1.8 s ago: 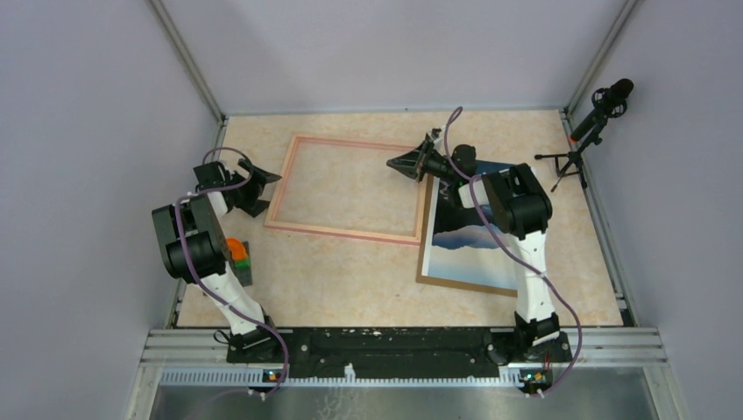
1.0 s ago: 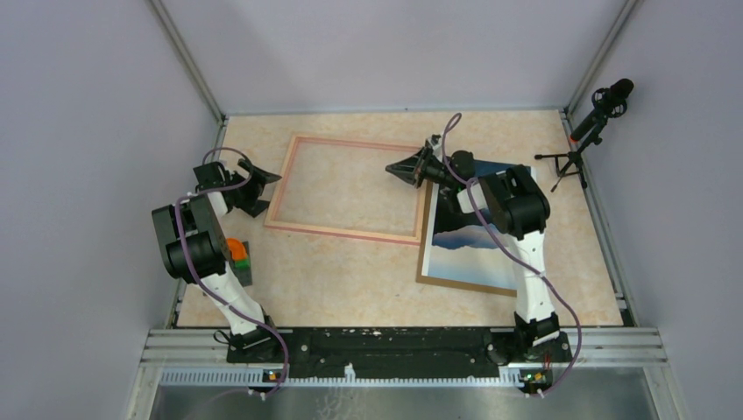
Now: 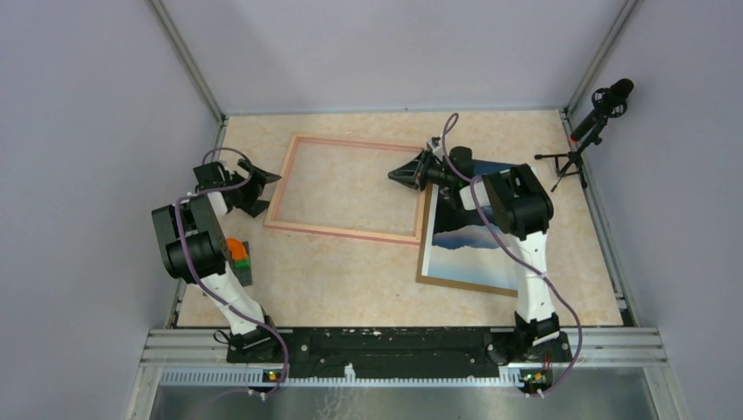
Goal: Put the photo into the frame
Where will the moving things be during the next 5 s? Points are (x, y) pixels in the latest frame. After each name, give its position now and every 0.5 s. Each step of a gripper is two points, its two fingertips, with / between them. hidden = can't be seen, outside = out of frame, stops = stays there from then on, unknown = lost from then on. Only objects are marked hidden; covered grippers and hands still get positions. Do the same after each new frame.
robot's right gripper: (387, 174)/(388, 176) (388, 172)/(389, 176) (387, 169)/(392, 180) (383, 169)/(390, 179) (383, 170)/(391, 180) (383, 170)/(392, 180) (383, 165)/(394, 175) (381, 162)/(389, 171) (382, 161)/(385, 166) (384, 157)/(384, 157) (384, 158)/(384, 158)

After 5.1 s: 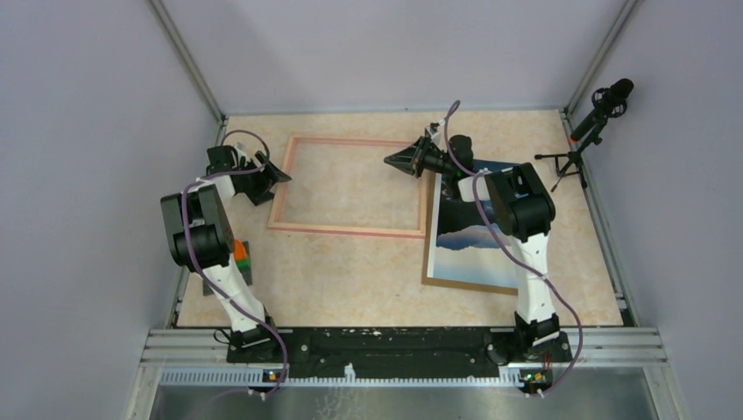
robot's left gripper: (276, 195)/(290, 178) (272, 192)/(288, 182) (273, 192)/(283, 187) (273, 191)/(280, 189) (273, 191)/(279, 189) (273, 191)/(279, 189) (268, 189)/(289, 182) (335, 175)/(356, 171) (440, 252)/(459, 260) (448, 253)/(471, 262) (448, 254)/(470, 261)
robot's right gripper: (384, 160)/(384, 160) (384, 163)/(384, 163) (384, 164)/(384, 164) (384, 165)/(384, 165) (382, 166)/(386, 174) (411, 161)/(423, 172) (417, 169)/(429, 172) (435, 185)/(463, 187) (531, 228)/(552, 253) (531, 228)/(553, 251) (522, 215)/(538, 236)

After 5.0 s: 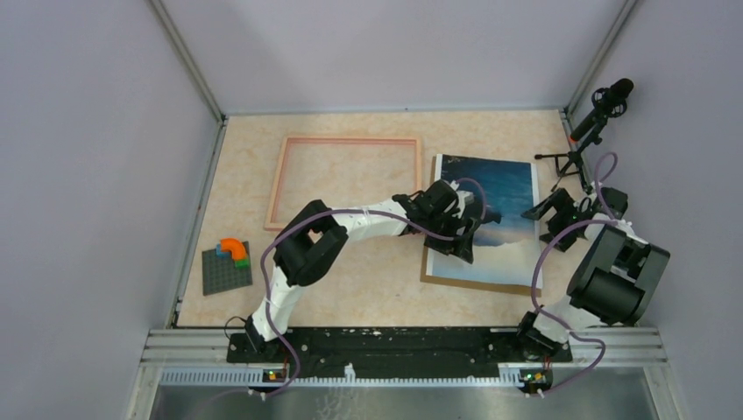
seascape photo: (485, 220) (484, 216) (485, 217) (485, 221) (481, 219) (478, 216) (481, 211) (490, 146) (439, 137) (369, 186) (351, 188)
robot's left gripper: (448, 254)/(470, 261) (445, 255)/(468, 261) (444, 255)/(468, 261) (444, 256)/(467, 262) (444, 256)/(467, 262) (444, 256)/(467, 262) (444, 254)/(467, 262) (424, 200)/(446, 208) (250, 84)/(293, 85) (224, 108)/(267, 103) (237, 111)/(280, 108)
robot's right gripper: (523, 215)/(539, 236) (524, 208)/(538, 228) (525, 209)/(541, 230) (519, 209)/(533, 231) (520, 210)/(532, 228) (514, 200)/(520, 208) (508, 198)/(508, 198) (518, 129)/(518, 129) (410, 96)/(410, 96) (349, 206)/(349, 205) (338, 211)/(338, 211)

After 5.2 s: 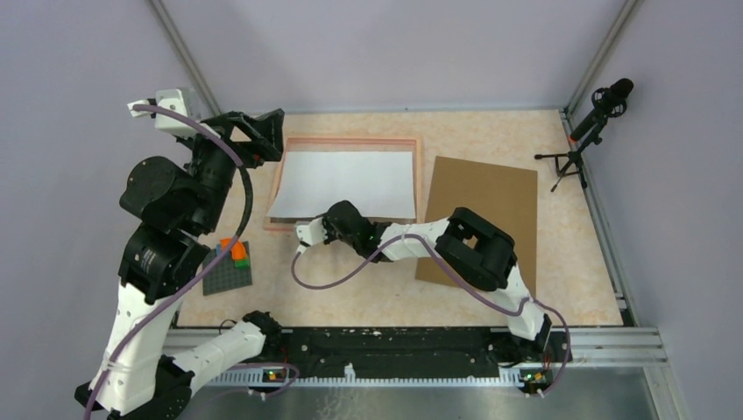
robot's left gripper: (238, 111)/(281, 108) (242, 111)/(285, 108) (246, 113)/(289, 110) (253, 115)/(295, 114) (257, 123)/(298, 122) (338, 168)/(368, 173) (402, 270)/(429, 272) (414, 267)/(442, 262) (440, 261)/(457, 253) (421, 257)/(447, 249) (422, 276)/(451, 273)
robot's right gripper: (333, 206)/(333, 206) (334, 198)/(334, 198) (335, 208)/(333, 190) (332, 224)/(331, 192) (389, 213)/(400, 196) (512, 207)/(539, 225) (524, 232)/(550, 255) (523, 234)/(548, 258) stops

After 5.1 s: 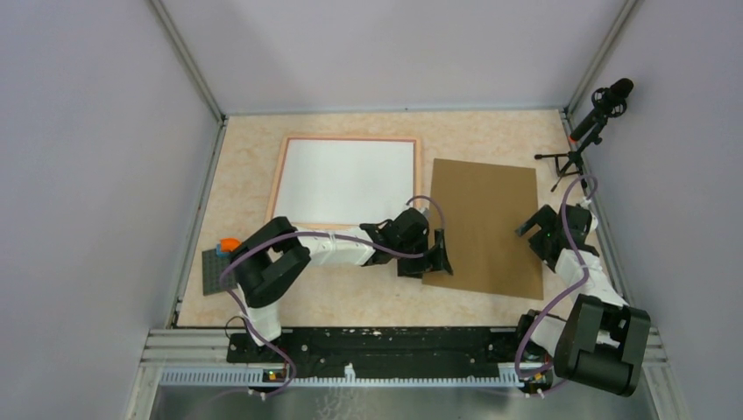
brown backing board: (484, 227) (493, 215) (500, 207) (502, 204) (501, 189) (497, 170) (501, 190) hidden (519, 200) (469, 155) (441, 188)
robot's left gripper: (424, 275)/(452, 272) (431, 249)/(448, 244) (444, 232)/(450, 229) (453, 230)/(455, 229) (457, 205)/(457, 205) (458, 189)/(458, 189) (474, 201)/(474, 201) (489, 226)/(490, 229) (453, 208)/(476, 247) (269, 147)/(306, 144) (251, 195)/(274, 177)
robot's right gripper: (519, 232)/(542, 256) (521, 230)/(543, 255) (518, 230)/(540, 255) (516, 230)/(538, 254) (518, 211)/(545, 233) (527, 135)/(553, 161) (524, 153)/(540, 185) (532, 188)/(536, 198) (538, 200)/(539, 200) (504, 149)/(504, 149) (475, 180)/(475, 180)

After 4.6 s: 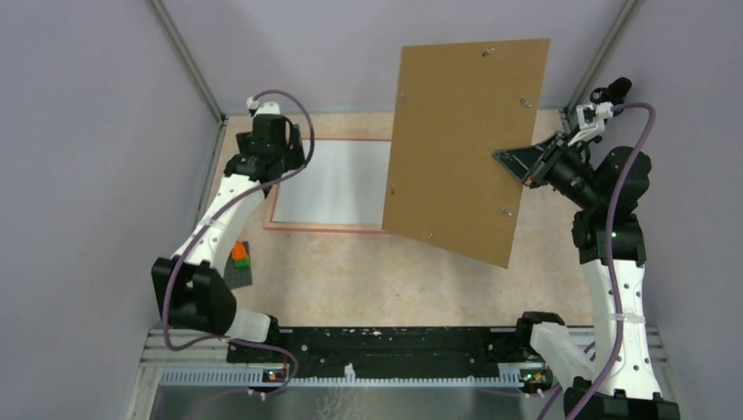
wooden picture frame: (347, 184) (347, 184) (374, 190) (405, 197) (408, 197) (407, 194) (406, 191) (405, 189) (408, 187) stops
seascape photo: (347, 182) (347, 182) (374, 189) (405, 196) (408, 196) (407, 193) (406, 190) (405, 188) (408, 186) stops
brown backing board: (462, 149) (438, 193) (448, 201) (459, 210) (450, 210) (441, 204) (434, 195) (428, 188) (420, 179) (412, 176) (410, 180)
robot's left gripper: (258, 163)/(293, 157) (257, 196)/(279, 179) (290, 218)/(308, 198) (355, 278)/(378, 268) (347, 211)/(374, 210) (330, 181)/(357, 173) (324, 227)/(343, 214) (336, 225)/(344, 219) (343, 224)/(348, 219) stops
robot's right gripper: (497, 151)/(497, 151) (474, 181)/(474, 181) (484, 186)/(484, 186) (494, 205)/(494, 205) (477, 211)/(478, 211) (472, 203)/(472, 204) (458, 192)/(458, 192) (455, 192)/(455, 192) (443, 187)/(443, 188) (434, 179)/(434, 181) (420, 178)/(437, 202)

